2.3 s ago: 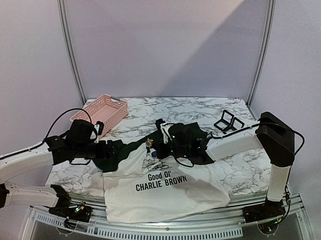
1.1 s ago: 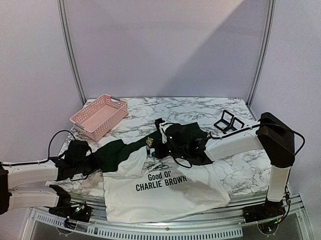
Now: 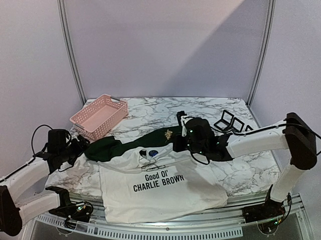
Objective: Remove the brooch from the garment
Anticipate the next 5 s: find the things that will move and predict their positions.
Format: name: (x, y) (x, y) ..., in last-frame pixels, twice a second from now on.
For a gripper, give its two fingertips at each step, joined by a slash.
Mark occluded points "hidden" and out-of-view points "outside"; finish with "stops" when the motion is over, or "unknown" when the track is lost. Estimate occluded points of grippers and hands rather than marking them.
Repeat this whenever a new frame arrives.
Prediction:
gold brooch: (169, 134) (182, 119) (179, 128) (176, 135) (175, 137) (175, 140) (175, 141) (173, 139) (171, 135) stops
robot's left gripper: (78, 153)/(89, 141) (96, 135)/(110, 132) (163, 132)/(169, 138) (171, 140)/(172, 144) (172, 141)/(174, 144) (173, 142)/(173, 143) (173, 144)/(173, 144) (173, 146)/(173, 146) (167, 137)/(167, 137) stops
robot's right gripper: (172, 136)/(172, 136) (186, 122)/(186, 122) (183, 130)/(183, 130) (181, 137)/(181, 137) (180, 139)/(180, 139) (179, 142)/(179, 142) (179, 144)/(179, 144) (174, 145)/(180, 138) (176, 145)/(186, 136) (168, 146)/(178, 137) (167, 147)/(176, 139)

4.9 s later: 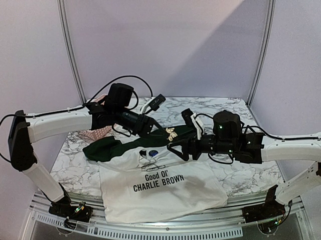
gold brooch: (171, 134) (171, 134) (171, 134) (171, 134) (170, 136) (169, 137) (167, 139) (167, 140) (167, 138) (167, 136) (165, 135)
robot's left gripper: (168, 136)/(168, 136) (168, 136)/(168, 136) (168, 136)/(168, 136) (168, 137)/(168, 137) (167, 140)/(167, 140) (167, 141)/(167, 141) (166, 142)/(166, 142) (165, 143)/(165, 143) (166, 140)/(166, 140) (165, 138)/(165, 138) (162, 137)/(163, 137)
robot's right gripper: (167, 148)/(177, 139) (168, 144)/(176, 137) (169, 141)/(175, 136) (169, 140)/(173, 136) (171, 139)/(173, 136) (170, 139)/(172, 138) (170, 139)/(170, 139) (169, 140)/(169, 140) (171, 137)/(171, 137) (172, 135)/(173, 135) (174, 130)/(180, 129)

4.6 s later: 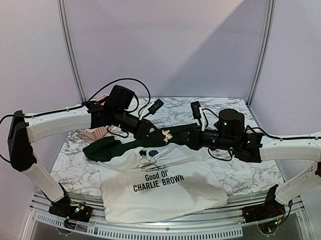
robot's right gripper: (174, 133)/(176, 133) (176, 128)/(182, 126) (180, 132)/(187, 128) (172, 145)/(184, 135) (164, 147)/(177, 135) (165, 139)/(177, 128) (165, 141)/(174, 134) (166, 140)/(172, 135) (165, 143)/(169, 138) (166, 142)/(169, 139) (167, 140)/(169, 137)

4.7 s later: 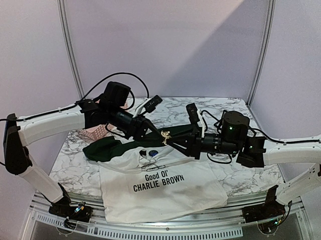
robot's right gripper: (167, 141)/(169, 138) (167, 140)/(169, 138) (166, 141)/(168, 138) (171, 140)/(174, 137) (171, 147)/(174, 141) (166, 148)/(169, 143) (166, 147)/(168, 143) (166, 146)/(167, 144) (166, 143)/(167, 142) stops

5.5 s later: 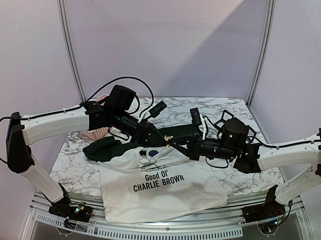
gold brooch: (169, 140) (167, 140) (166, 134) (161, 130) (158, 133) (158, 137) (159, 142) (162, 143) (167, 136) (168, 132) (168, 128)
robot's left gripper: (166, 143)/(166, 143) (165, 142)/(165, 143) (164, 137)/(164, 138) (159, 132)/(159, 132) (154, 134)/(154, 135) (155, 142)/(156, 143) (155, 144)/(155, 144) (160, 146)/(160, 146) (164, 137)/(164, 137) (165, 134)/(165, 134) (165, 129)/(165, 129)
robot's right gripper: (169, 141)/(170, 141) (170, 141)/(171, 139) (174, 139)/(177, 136) (179, 133)/(183, 131) (169, 131)/(173, 134) (162, 135)/(165, 139) (160, 136)/(162, 140) (164, 139)/(167, 144) (170, 135)/(172, 137) (173, 132)/(174, 133) (174, 139)/(178, 139)

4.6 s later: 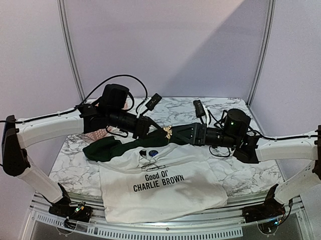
robot's right gripper: (173, 132)/(174, 133) (174, 141)/(178, 139) (170, 140)/(176, 137) (169, 138)/(173, 135) (169, 135)/(172, 133) (169, 134)/(171, 132) (169, 131)/(171, 130) stops

